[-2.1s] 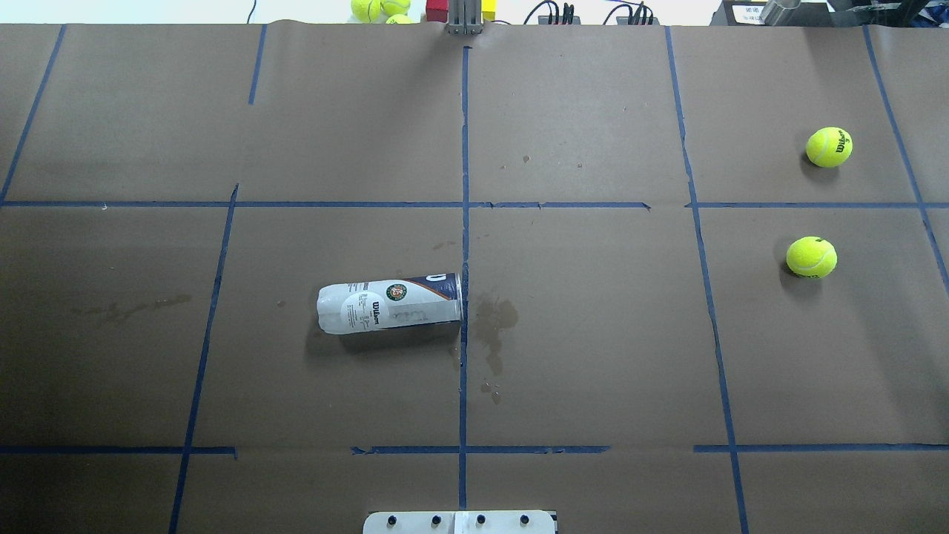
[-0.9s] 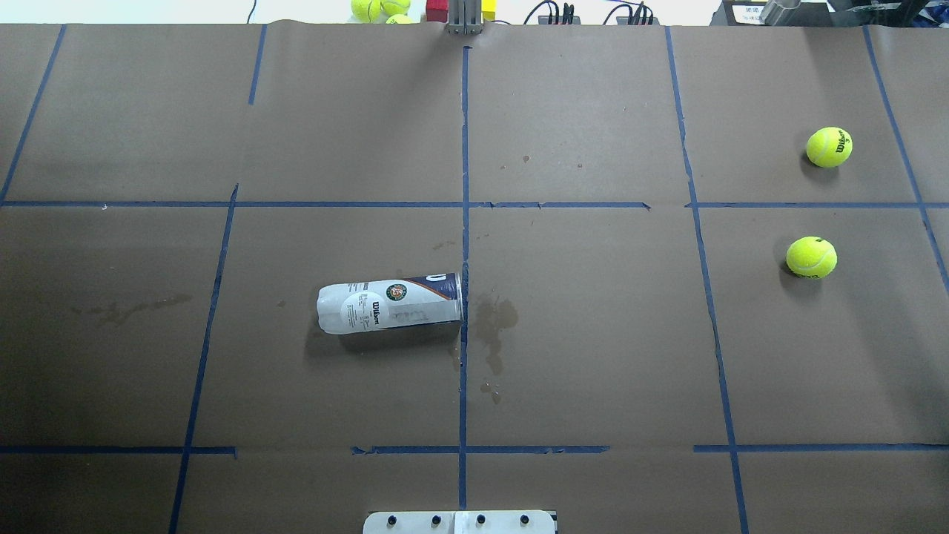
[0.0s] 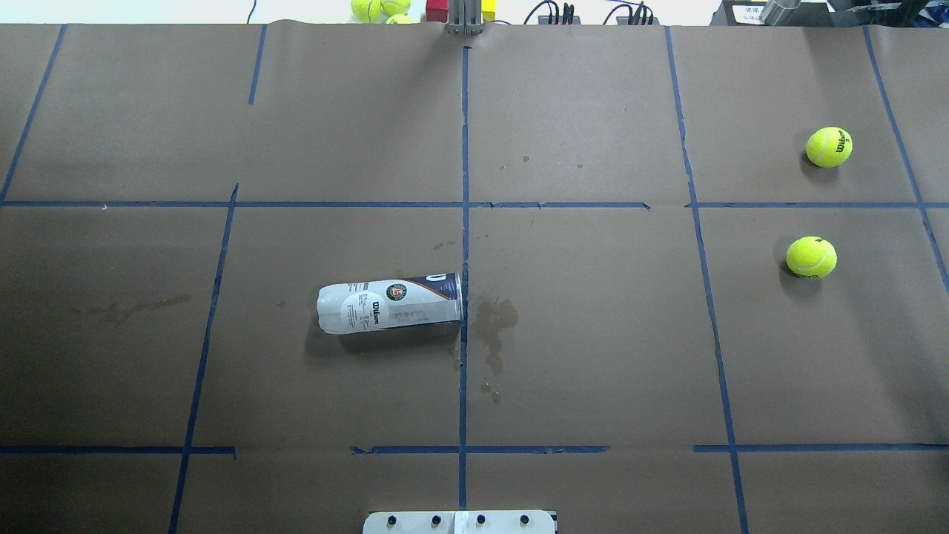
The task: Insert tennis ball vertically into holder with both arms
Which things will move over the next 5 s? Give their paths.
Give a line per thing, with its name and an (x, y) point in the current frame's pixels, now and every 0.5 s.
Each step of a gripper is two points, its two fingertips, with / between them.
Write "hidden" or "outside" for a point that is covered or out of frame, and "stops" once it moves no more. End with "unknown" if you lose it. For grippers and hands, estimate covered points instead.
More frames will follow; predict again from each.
robot's left gripper: outside (90, 69)/(117, 130) (283, 134)/(297, 194) (371, 189)/(389, 248) (413, 223)/(429, 285) (429, 246)/(439, 305) (431, 271)/(439, 328) (432, 276)/(439, 333) (437, 285)/(444, 340) (434, 282)/(441, 334) (431, 287)/(436, 329)

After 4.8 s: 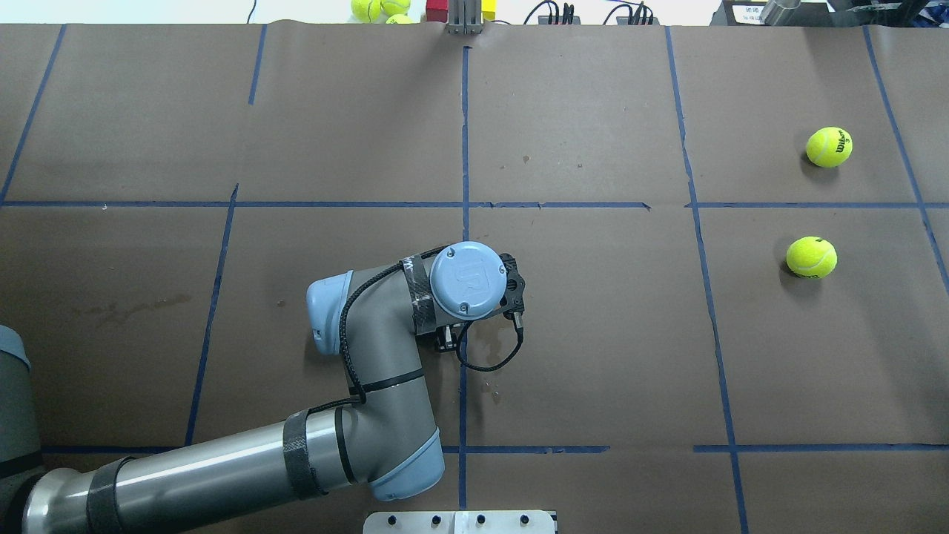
clear tennis ball can with white label: hidden hidden (448, 234) (500, 190) (518, 171) (496, 171) (468, 173) (459, 196) (459, 225) (455, 232) (445, 230)
robot's left gripper: (431, 286)/(436, 331) (442, 280)/(447, 319) (480, 215)/(488, 254) (530, 152)/(551, 193) (541, 132)/(568, 174) (508, 127)/(529, 161) (473, 139)/(494, 169) (464, 166)/(485, 197) (464, 197)/(485, 228) (461, 198)/(483, 234) (449, 197)/(472, 233)

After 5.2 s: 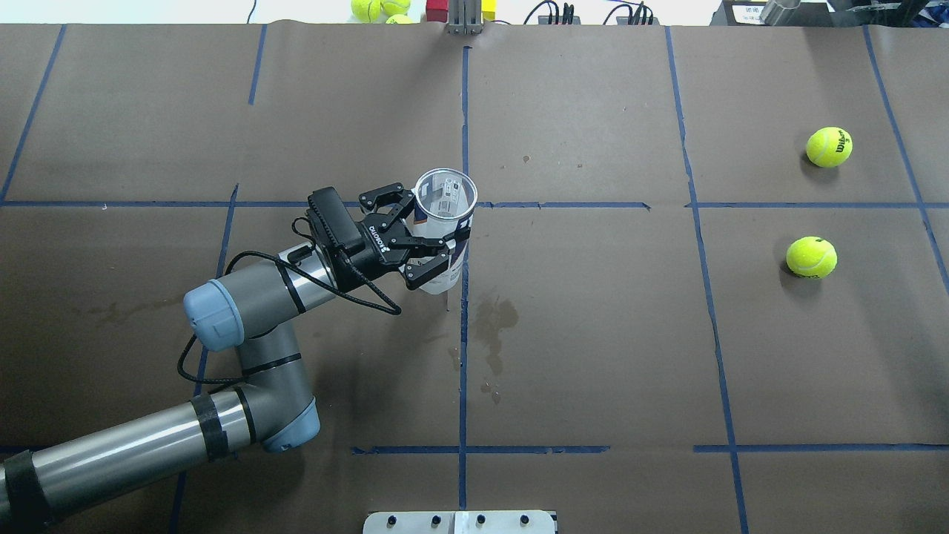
robot's right gripper: outside outside outside outside outside outside outside outside outside (932, 200)/outside (825, 220)/(876, 205)

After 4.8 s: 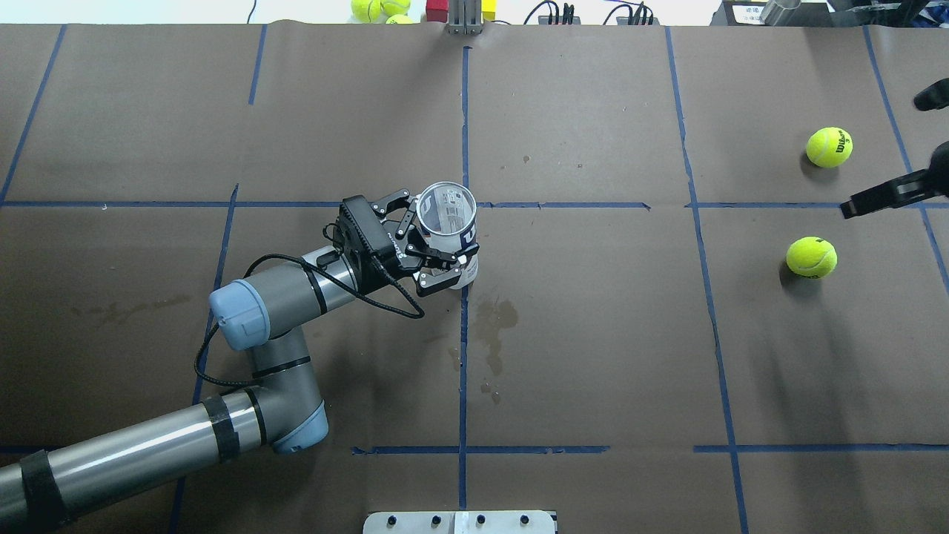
yellow tennis ball: (811, 257) (811, 257) (811, 257) (811, 257) (811, 257) (808, 253) (776, 237) (714, 209) (634, 199) (524, 188) (456, 173)
robot's right gripper: (846, 212)/(899, 197) (816, 232)/(865, 214) (803, 251)/(850, 233) (783, 255)/(828, 236) (782, 262)/(826, 244) (789, 260)/(820, 247) (768, 245)/(799, 231) (699, 203)/(736, 194) (605, 194)/(652, 190) (487, 181)/(538, 184) (420, 160)/(472, 165)

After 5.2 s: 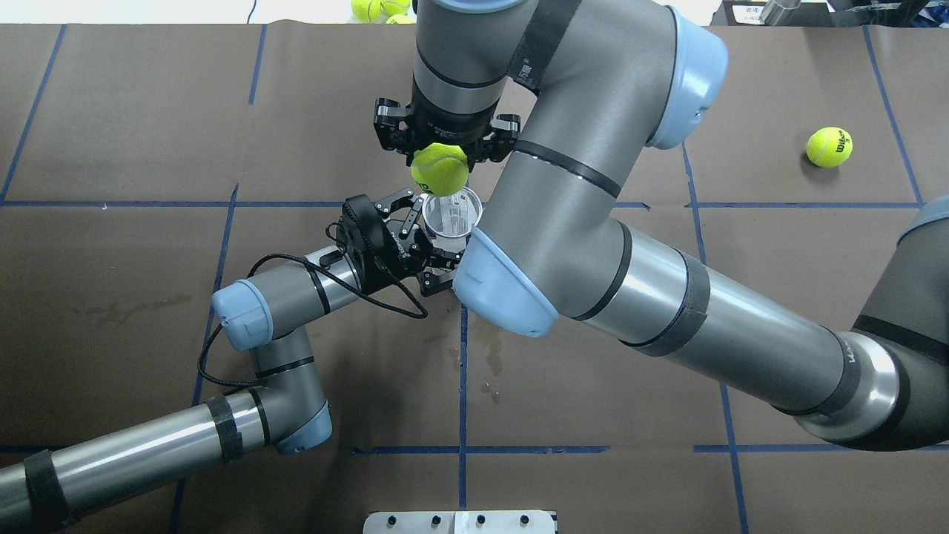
yellow tennis ball: (439, 169) (441, 183) (447, 200) (450, 218) (451, 233) (451, 243) stops
robot's right gripper: (414, 161)/(465, 166) (418, 179)/(467, 183) (423, 185)/(472, 188) (418, 187)/(484, 191) (415, 187)/(486, 191) (448, 177)/(518, 177) (556, 132)/(623, 123) (693, 105)/(753, 84) (774, 104)/(822, 80) (815, 136)/(854, 110) (829, 164)/(866, 138)

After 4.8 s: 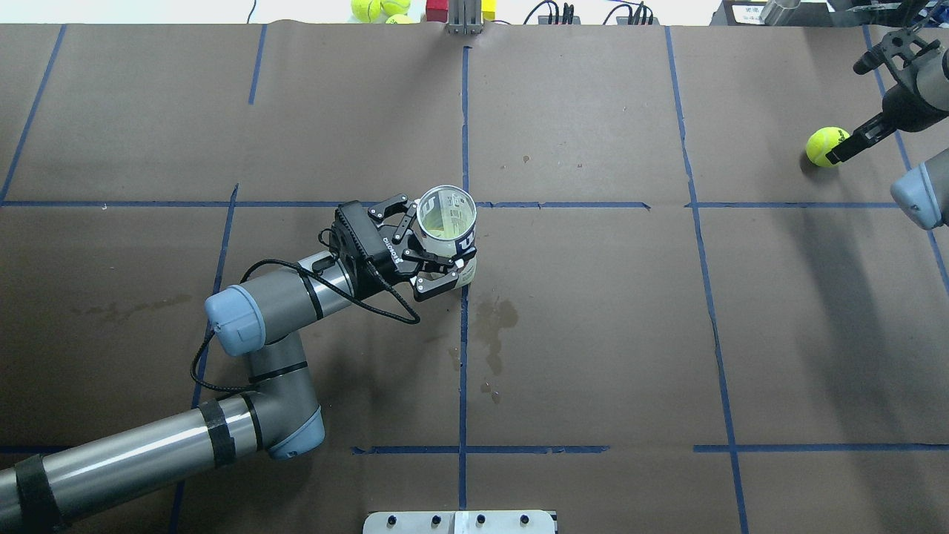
yellow tennis ball with black logo: (829, 147) (829, 147) (829, 147) (829, 146) (830, 143) (823, 118) (742, 125) (647, 140) (551, 155) (498, 182) (461, 214)
robot's right gripper: (829, 158)/(867, 132) (825, 171)/(861, 145) (824, 175)/(861, 148) (820, 164)/(859, 137) (819, 158)/(850, 136) (814, 137)/(841, 118) (782, 91)/(815, 77) (668, 80)/(708, 78) (529, 136)/(577, 142) (452, 206)/(503, 212) (430, 209)/(482, 216)

